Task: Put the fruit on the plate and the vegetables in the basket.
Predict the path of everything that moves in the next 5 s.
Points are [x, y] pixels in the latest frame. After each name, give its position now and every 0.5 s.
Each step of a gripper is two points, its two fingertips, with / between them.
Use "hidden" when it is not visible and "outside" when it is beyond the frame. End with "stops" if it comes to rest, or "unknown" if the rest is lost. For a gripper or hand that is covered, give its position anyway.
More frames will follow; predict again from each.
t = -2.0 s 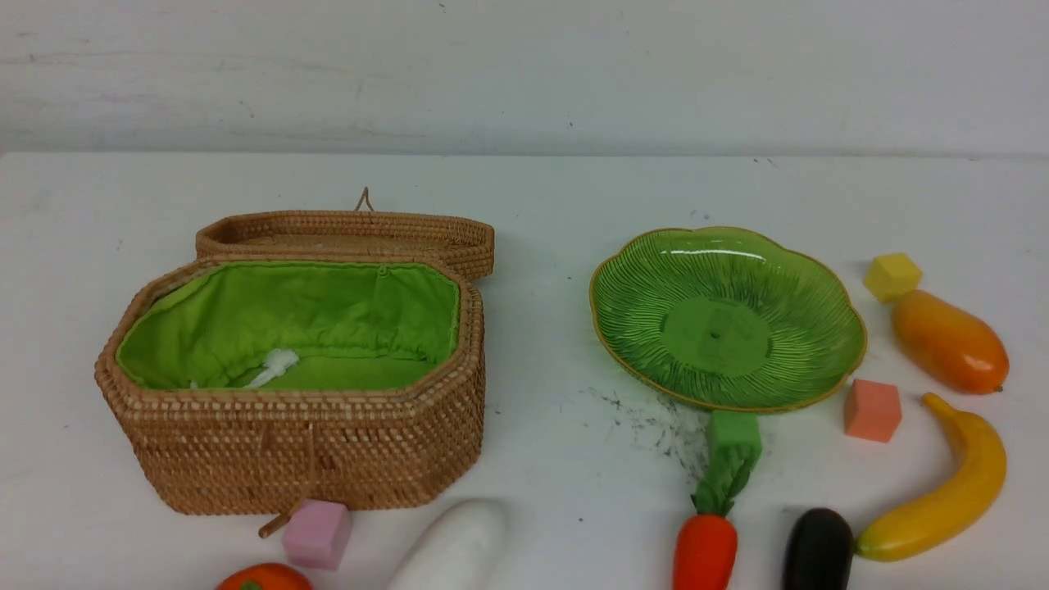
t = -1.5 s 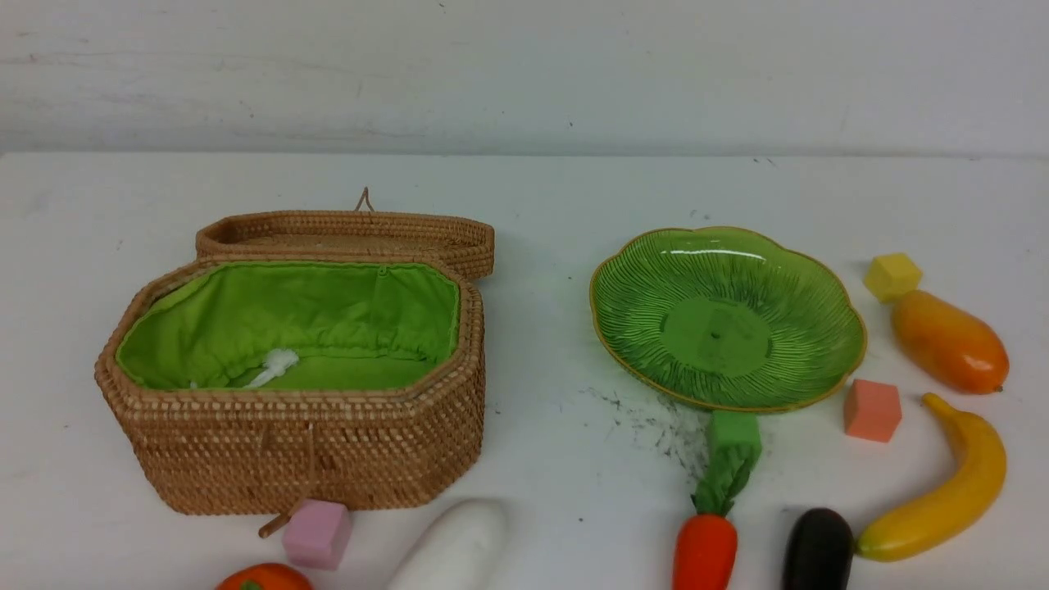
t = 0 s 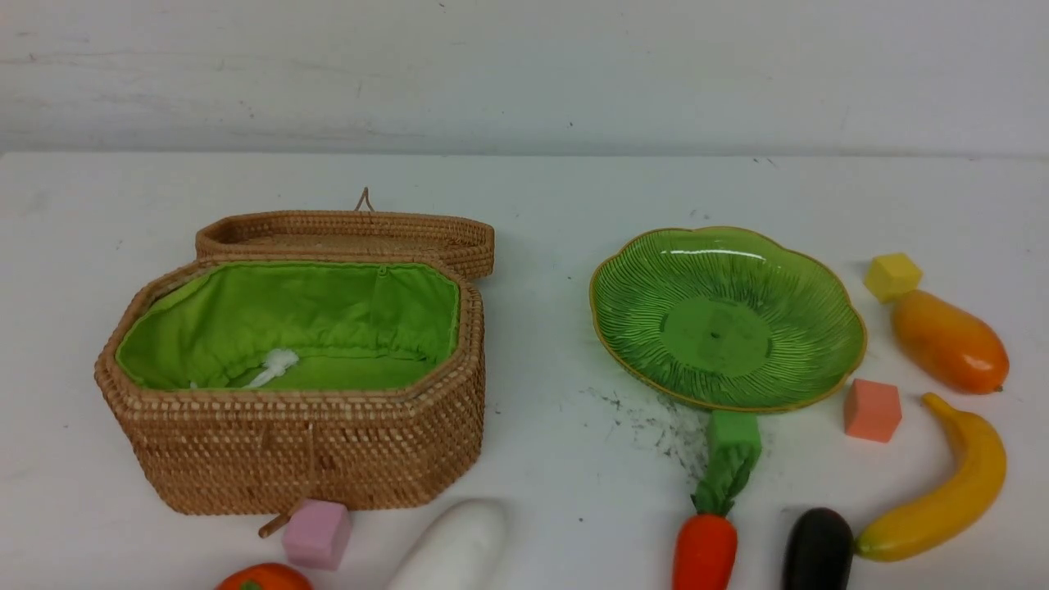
dark purple mangosteen: hidden hidden hidden hidden hidden hidden hidden hidden hidden [874, 390] [788, 306]
robot's right gripper: outside outside outside outside outside outside outside outside outside [908, 494]/[985, 493] [734, 266]/[790, 274]

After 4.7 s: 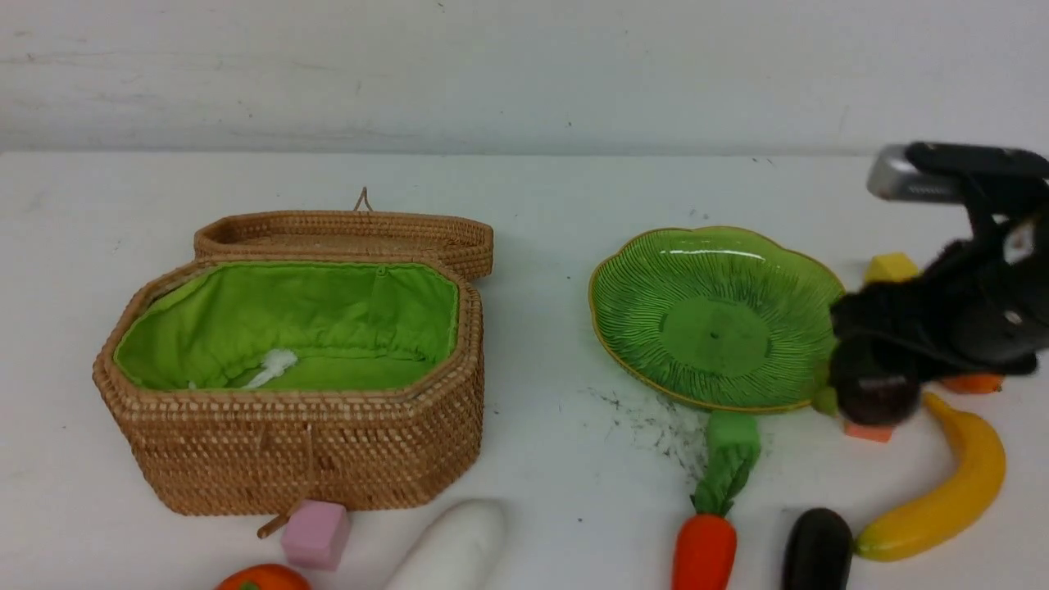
dark purple mangosteen: [874, 390] [742, 269] [739, 300] [732, 292] stops
yellow banana: [951, 492] [951, 492] [951, 492] [951, 492] [951, 492] [951, 492] [925, 461] [862, 384] [798, 306] [764, 329] [764, 333]
robot's right gripper: [836, 368]/[905, 367] [719, 248]/[768, 259] [712, 275]/[771, 289] [781, 246]/[848, 259] [982, 272]/outside [959, 414]/[1044, 445] [941, 474]/[990, 491] [920, 212]/[965, 222] [779, 279]/[813, 278] [762, 296]/[822, 293] [862, 233]/[926, 218]

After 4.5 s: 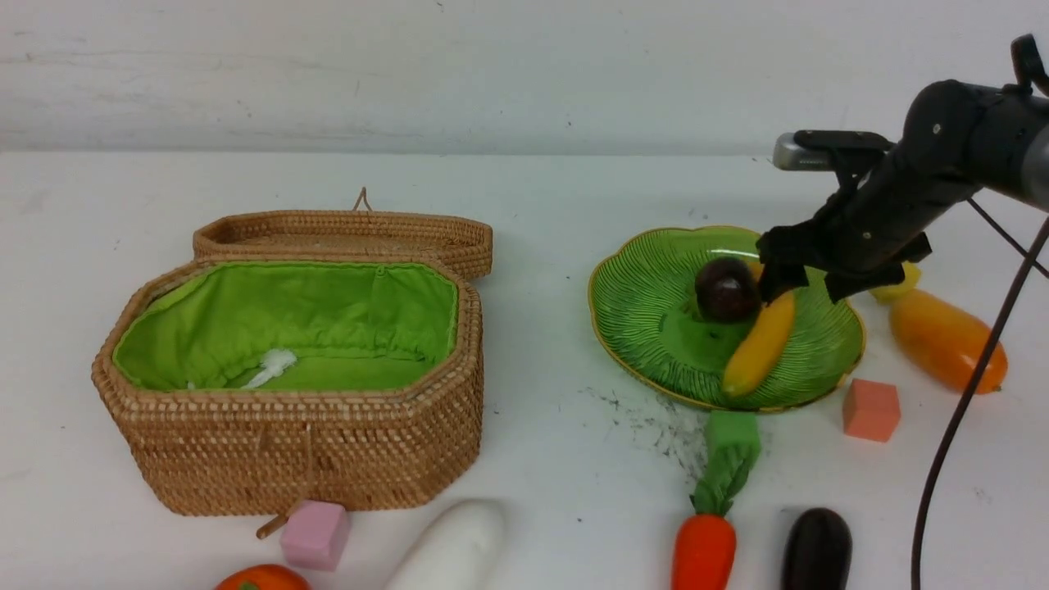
orange mango: [949, 341] [949, 341] [949, 341] [954, 341] [959, 340] [853, 306] [662, 259] [648, 325] [664, 325] stops
dark purple eggplant: [816, 574] [816, 574] [816, 574] [816, 574] [816, 574] [816, 574] [816, 574] [816, 574] [814, 568] [803, 538] [793, 509]
robot's right gripper: [762, 296]/[822, 293] [862, 233]/[926, 218] [913, 277]/[958, 254] [914, 290]/[970, 259] [929, 359]/[989, 340] [851, 208]/[887, 205] [632, 295]/[670, 273] [625, 306]/[673, 287] [742, 183]/[797, 179] [795, 581]/[852, 584] outside

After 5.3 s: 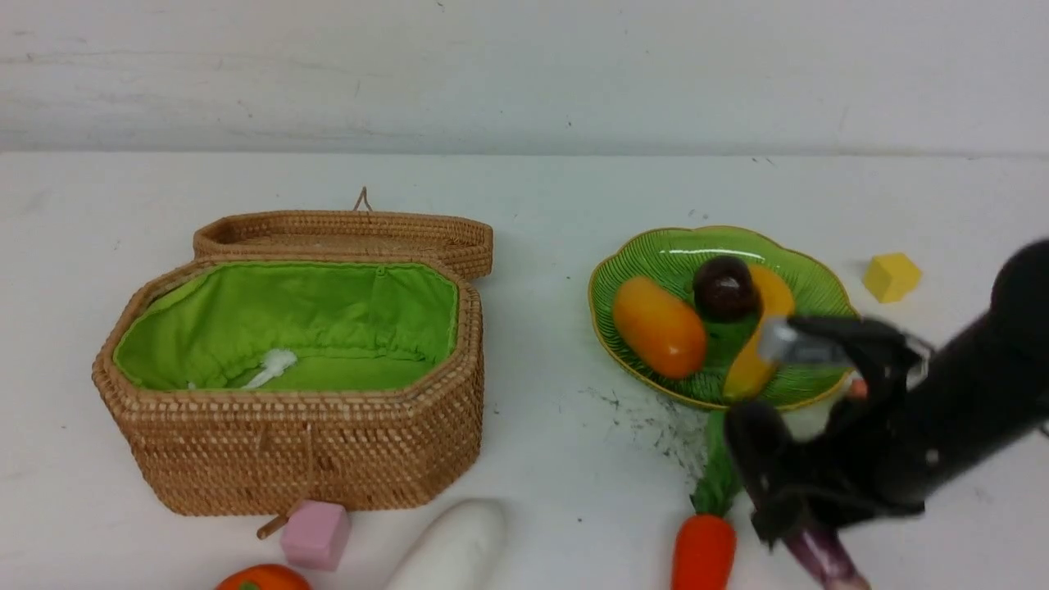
dark purple eggplant: [787, 493] [534, 107] [303, 301] [251, 352] [252, 348] [252, 344] [252, 344] [244, 344] [234, 344] stops
orange carrot with green leaves: [710, 541] [710, 541] [710, 541] [710, 541] [713, 543] [693, 507] [527, 227] hidden hidden hidden hidden
robot's right gripper: [760, 554]/[803, 547] [438, 116]/[469, 89] [315, 337]/[331, 300] [449, 226]/[494, 193] [711, 460]/[794, 464] outside/[728, 580] [497, 268]/[532, 227] [274, 300]/[280, 250] [299, 308]/[322, 244] [750, 93]/[781, 71] outside

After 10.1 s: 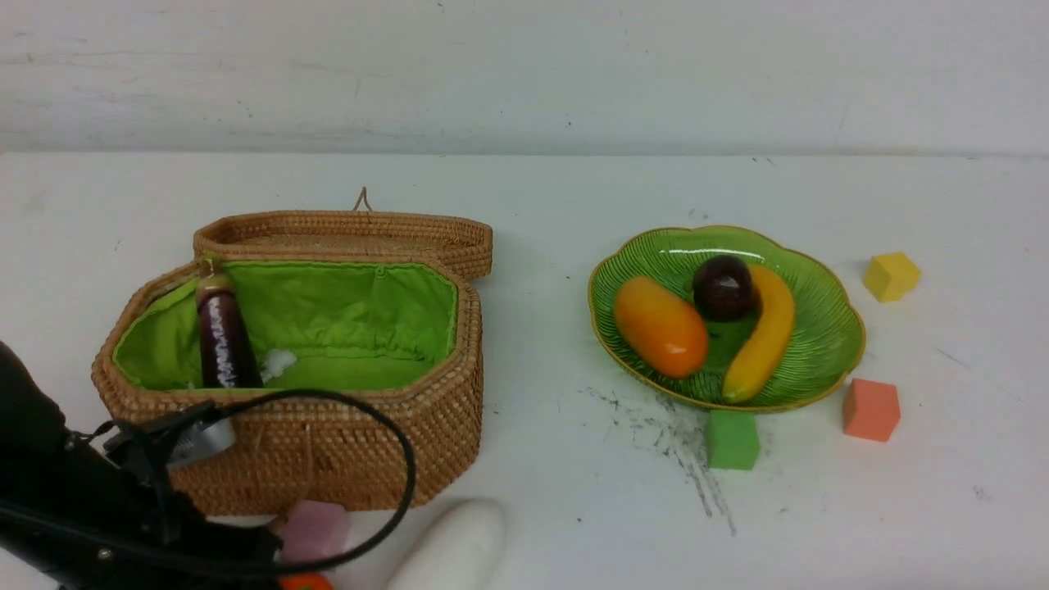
orange mango: [661, 326] [661, 326] [661, 326] [641, 306] stops
red-orange persimmon: [284, 587] [287, 274] [692, 238] [720, 300] [716, 328] stops
white radish: [446, 560] [446, 560] [446, 560] [446, 560] [446, 560] [446, 560] [446, 560] [446, 560] [434, 564] [412, 568] [405, 567]
robot's left gripper: outside [240, 282]/[296, 280] [648, 225]/[698, 234] [691, 294]/[737, 302] [689, 288]/[755, 298] [649, 130]/[722, 135] outside [264, 524]/[334, 555] [381, 544]/[454, 577] [415, 560]/[481, 587] [397, 491]/[464, 526]

